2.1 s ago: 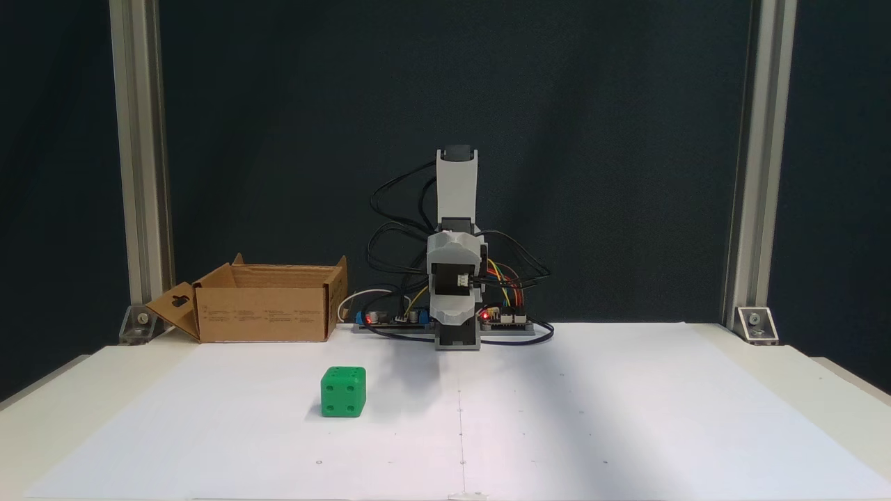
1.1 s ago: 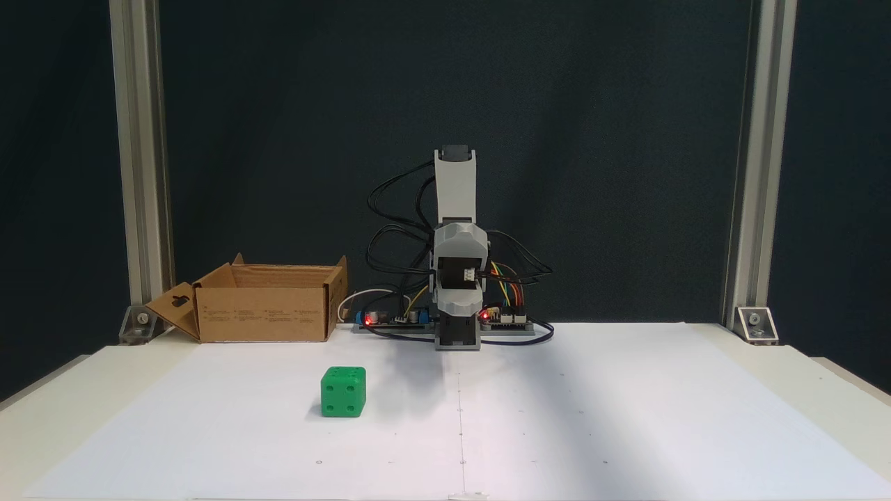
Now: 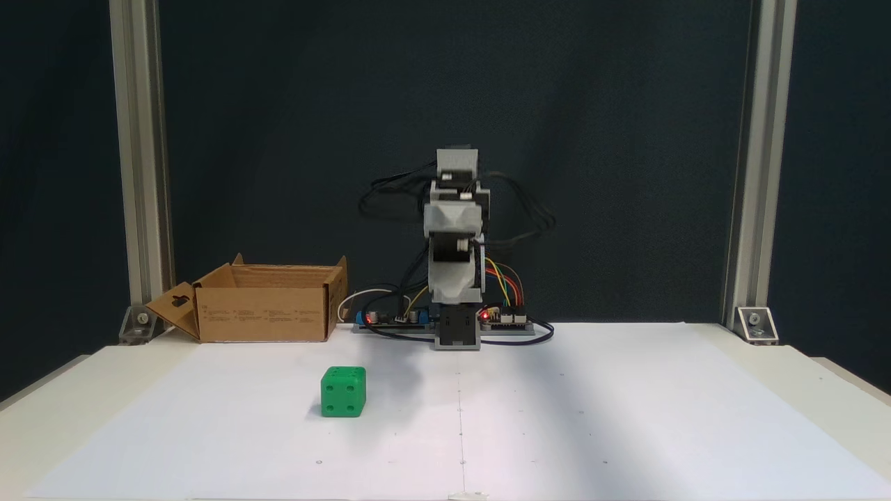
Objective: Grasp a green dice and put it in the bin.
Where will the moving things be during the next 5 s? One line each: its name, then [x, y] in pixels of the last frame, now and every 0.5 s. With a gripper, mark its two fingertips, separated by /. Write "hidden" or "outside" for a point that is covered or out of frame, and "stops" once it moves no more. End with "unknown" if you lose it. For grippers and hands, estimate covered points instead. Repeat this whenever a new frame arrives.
grey robot gripper: [451, 218]/[452, 295] [430, 248]/[440, 291] [408, 278]/[428, 287] [367, 279]/[398, 281] [346, 274]/[370, 277] [348, 292]/[359, 289] [347, 321]/[354, 313] [339, 333]/[351, 325] [334, 341]/[352, 332] [333, 355]/[353, 343] [333, 369]/[354, 355]

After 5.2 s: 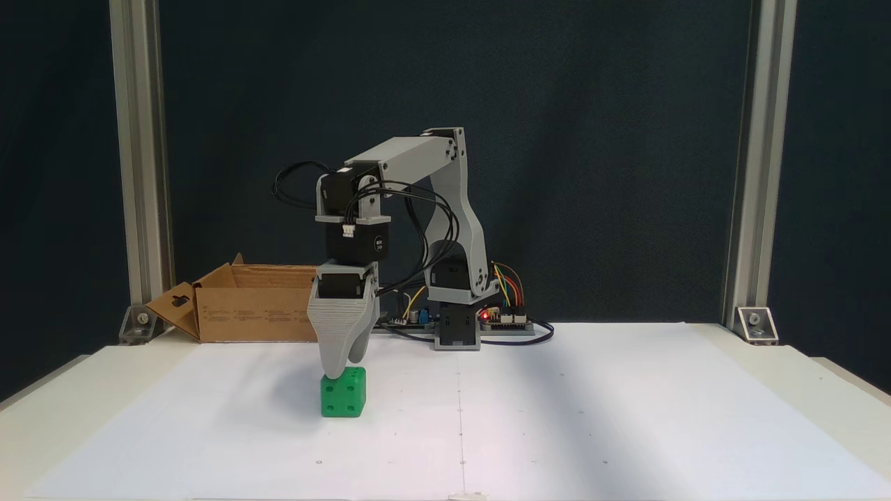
green dice: [344, 391] [344, 391] [344, 391] [344, 391] [344, 391] [344, 391] [343, 391] [341, 391] [340, 361] [351, 290] [326, 249]
grey robot gripper: [333, 374]/[355, 359] [332, 387]/[355, 369] [332, 398]/[355, 378] [338, 406]/[355, 385] [344, 413]/[355, 391] [341, 413]/[354, 391] [337, 413]/[353, 391] [332, 411]/[349, 391] [332, 383]/[349, 365] [343, 309]/[362, 298] [303, 264]/[338, 259]

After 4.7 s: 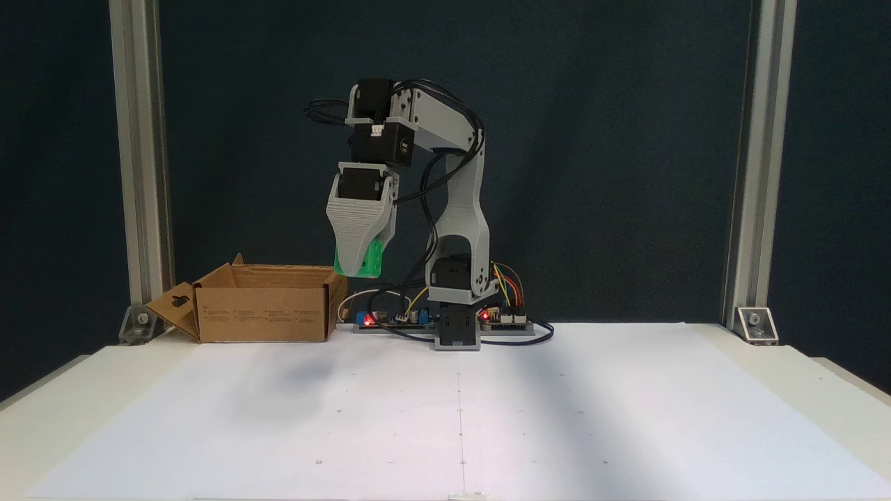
green dice: [359, 255] [307, 243] [276, 243] [271, 264] hidden hidden hidden hidden hidden hidden hidden
grey robot gripper: [351, 273]/[372, 263] [283, 254]/[321, 255] [251, 247]/[293, 257] [248, 270]/[288, 277] [239, 267]/[297, 278] [229, 252]/[291, 270] [254, 231]/[315, 266] [358, 210]/[394, 266] [402, 193]/[423, 267] [445, 176]/[452, 267] [439, 137]/[446, 235]

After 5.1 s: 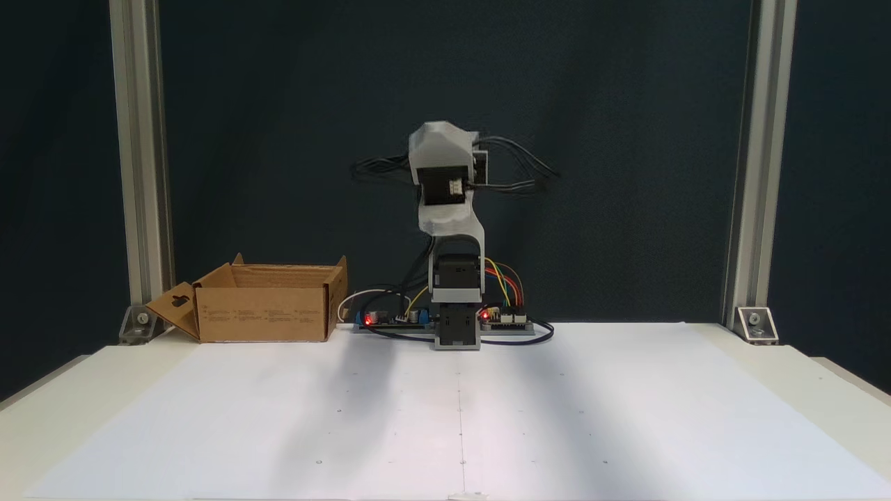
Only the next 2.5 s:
grey robot gripper: [436, 128]/[443, 227] [441, 92]/[447, 188] [454, 157]/[457, 244] [455, 171]/[457, 255] [455, 185]/[458, 267] [455, 185]/[458, 269]

